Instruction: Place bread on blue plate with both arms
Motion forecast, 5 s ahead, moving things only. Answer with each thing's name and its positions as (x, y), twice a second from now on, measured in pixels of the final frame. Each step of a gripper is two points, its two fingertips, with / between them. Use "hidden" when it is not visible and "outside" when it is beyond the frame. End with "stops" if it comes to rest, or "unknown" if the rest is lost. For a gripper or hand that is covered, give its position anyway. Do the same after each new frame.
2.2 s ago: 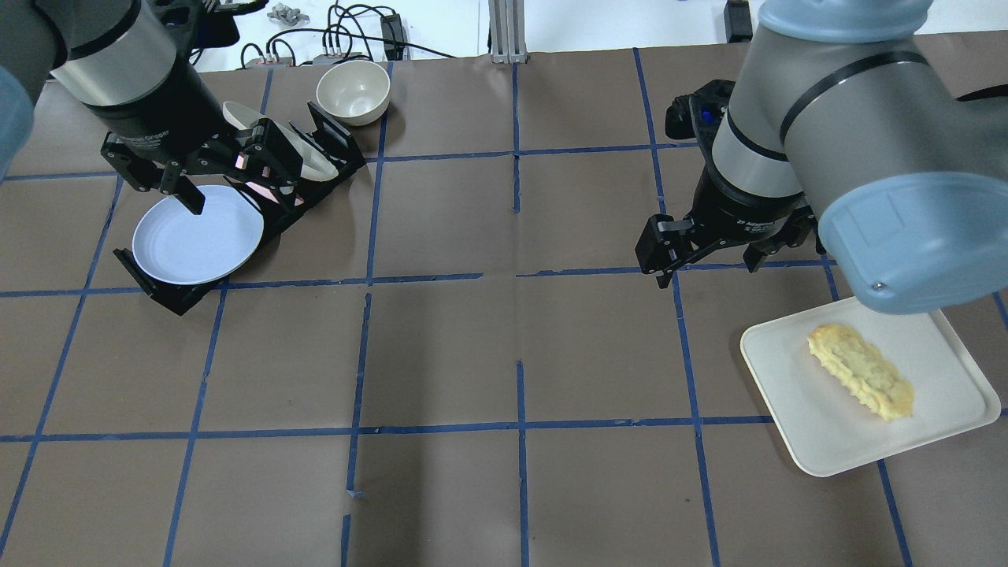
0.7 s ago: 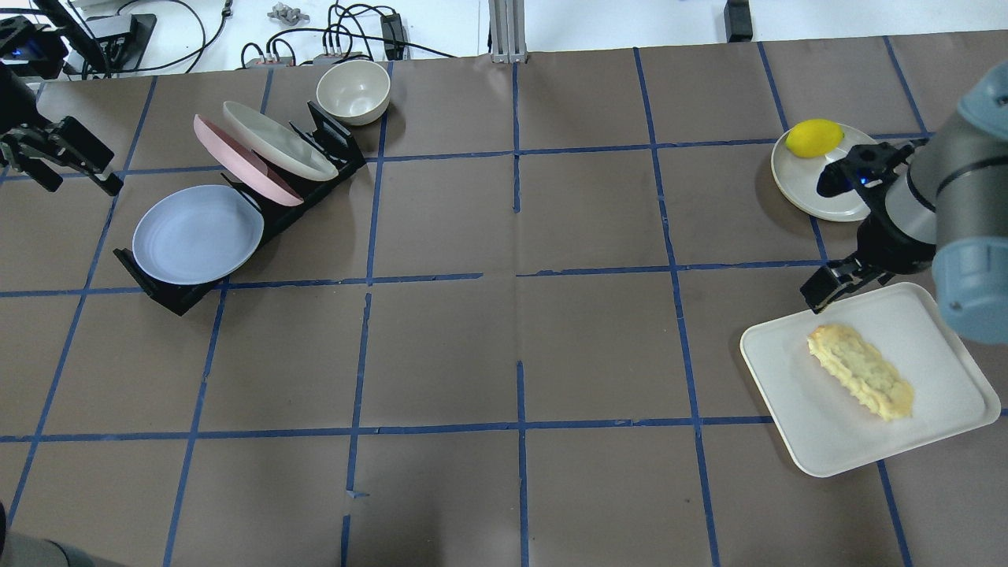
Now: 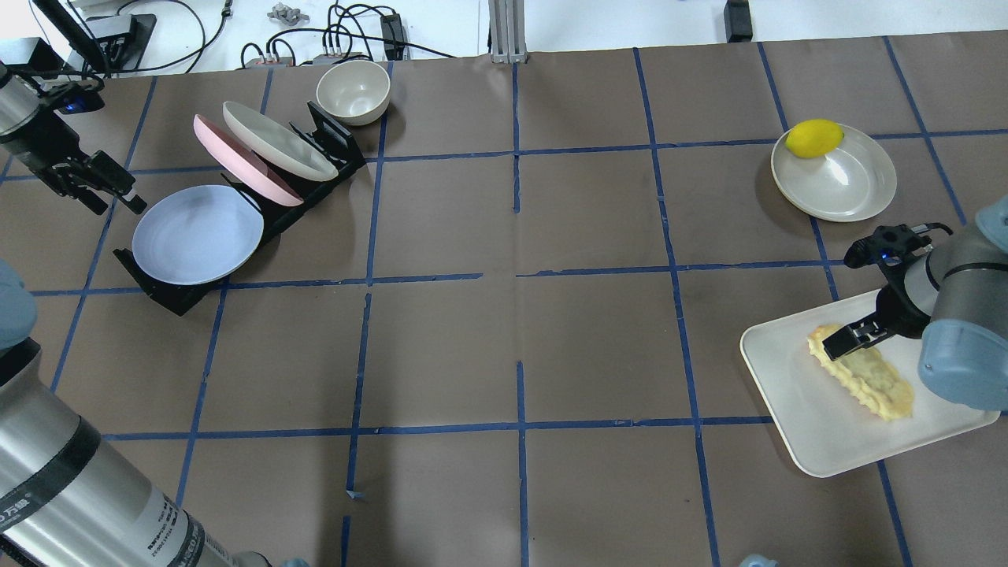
blue plate: (197, 235) (197, 235) (196, 233) (190, 230) (175, 232) (167, 227) (215, 229) (345, 244) (449, 251) (509, 256) (519, 271)
yellow bread: (860, 370) (869, 366) (872, 334) (840, 296) (770, 300) (744, 305) (747, 307) (747, 308) (746, 312) (745, 320) (741, 330)
robot's left gripper: (102, 209)/(139, 208) (137, 231)/(167, 228) (157, 230)/(163, 229) (147, 217)/(149, 217) (135, 218)/(137, 218) (105, 213)/(108, 213) (144, 208)/(147, 208) (286, 230)/(289, 230) (399, 232)/(402, 232) (451, 243)/(454, 243) (459, 254)/(465, 254)
robot's right gripper: (832, 350)/(886, 330) (842, 357)/(870, 347) (859, 320)/(866, 318) (816, 260)/(823, 258) (731, 262)/(739, 261) (719, 272)/(726, 271) (723, 273)/(731, 272) (721, 275)/(731, 273) (721, 276)/(732, 274) (719, 288)/(731, 286) (715, 295)/(726, 294)

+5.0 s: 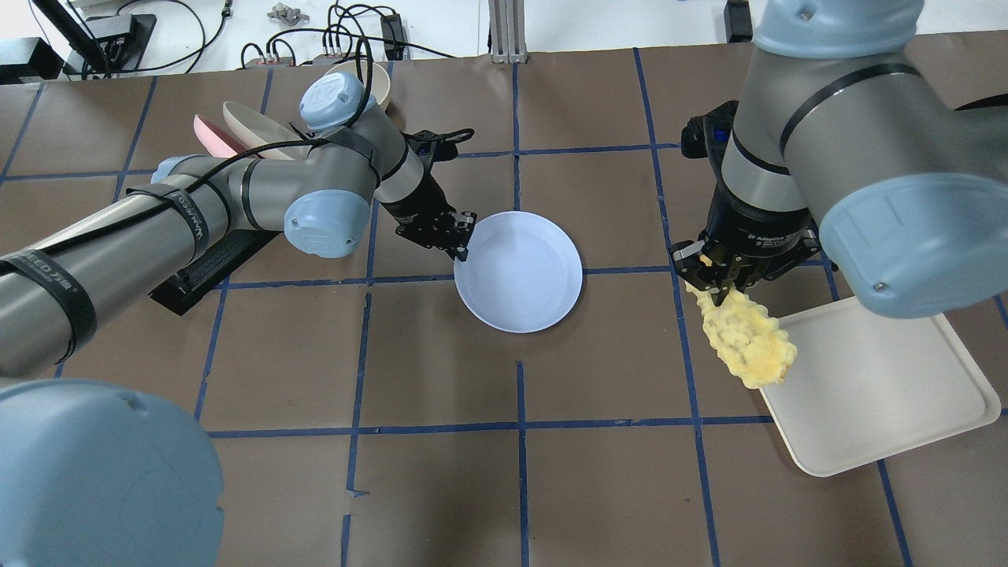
yellow bread: (743, 332) (679, 300) (601, 276) (549, 262) (543, 255) stops
robot's left gripper: (460, 254)/(464, 254) (417, 230)/(450, 226) (306, 211)/(367, 207) (239, 190)/(310, 193) (215, 204)/(294, 208) (199, 210)/(281, 208) (197, 204)/(279, 200) (195, 201)/(277, 196) stops
robot's right gripper: (716, 297)/(727, 295) (662, 266)/(672, 264) (584, 242)/(593, 241) (527, 241)/(539, 238) (508, 224)/(551, 213) (519, 178)/(581, 164) (627, 133)/(709, 118) (659, 191)/(745, 177) (669, 263)/(753, 250) (665, 212)/(749, 200) (665, 181)/(749, 168)

